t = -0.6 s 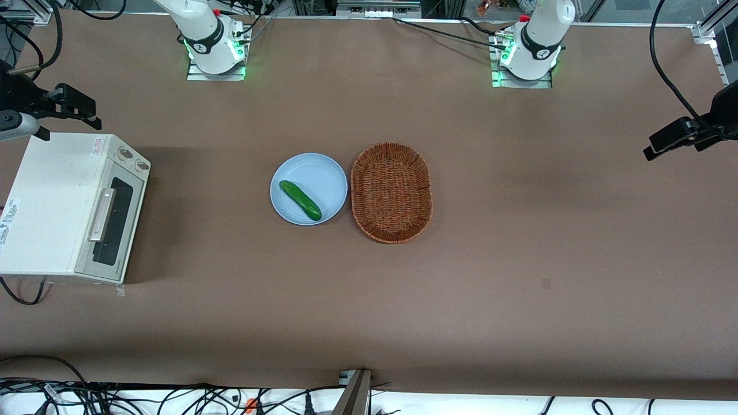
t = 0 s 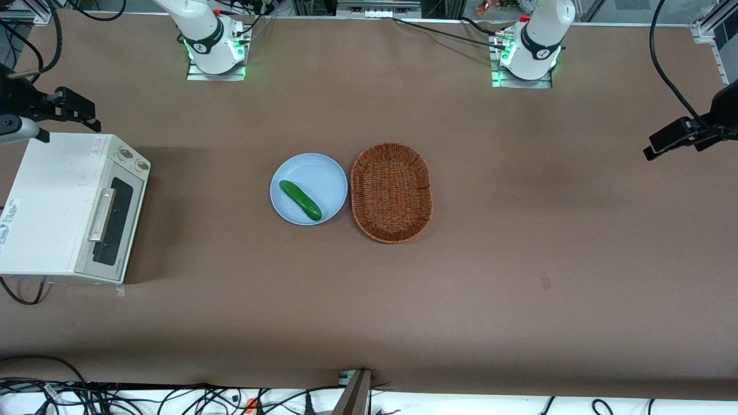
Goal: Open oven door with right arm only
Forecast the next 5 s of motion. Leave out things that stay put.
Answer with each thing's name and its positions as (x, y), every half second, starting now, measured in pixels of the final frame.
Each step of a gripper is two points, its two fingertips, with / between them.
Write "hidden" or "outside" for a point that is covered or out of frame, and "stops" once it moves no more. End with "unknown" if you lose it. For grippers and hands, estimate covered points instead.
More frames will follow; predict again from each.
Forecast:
oven door with glass window: (112, 221) (112, 221) (112, 221) (112, 221) (112, 221) (112, 221) (113, 221) (120, 221) (136, 223) (150, 228) (157, 231)
gripper: (51, 139)/(97, 129) (52, 146)/(95, 139) (78, 171)/(89, 169) (93, 208)/(93, 208) (98, 215)/(99, 215) (100, 218)/(100, 218) (101, 221)/(101, 221) (115, 223)/(116, 223) (155, 229)/(156, 229) (176, 235)/(177, 235) (190, 240)/(190, 240)

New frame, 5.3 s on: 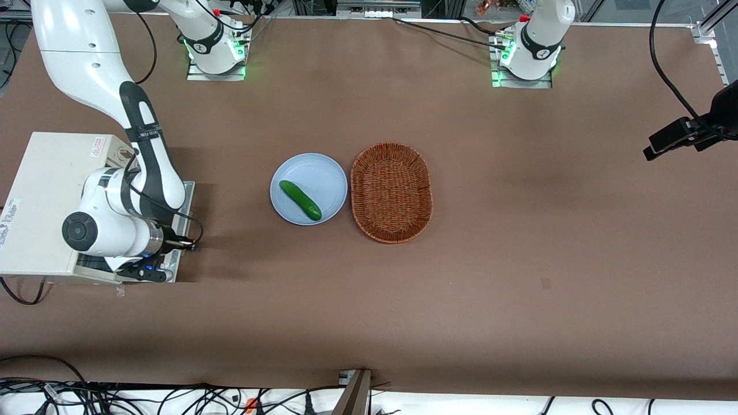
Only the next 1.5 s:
gripper: (187, 244)/(196, 246) (170, 250)/(200, 258) (131, 234)/(168, 237) (85, 183)/(129, 181)

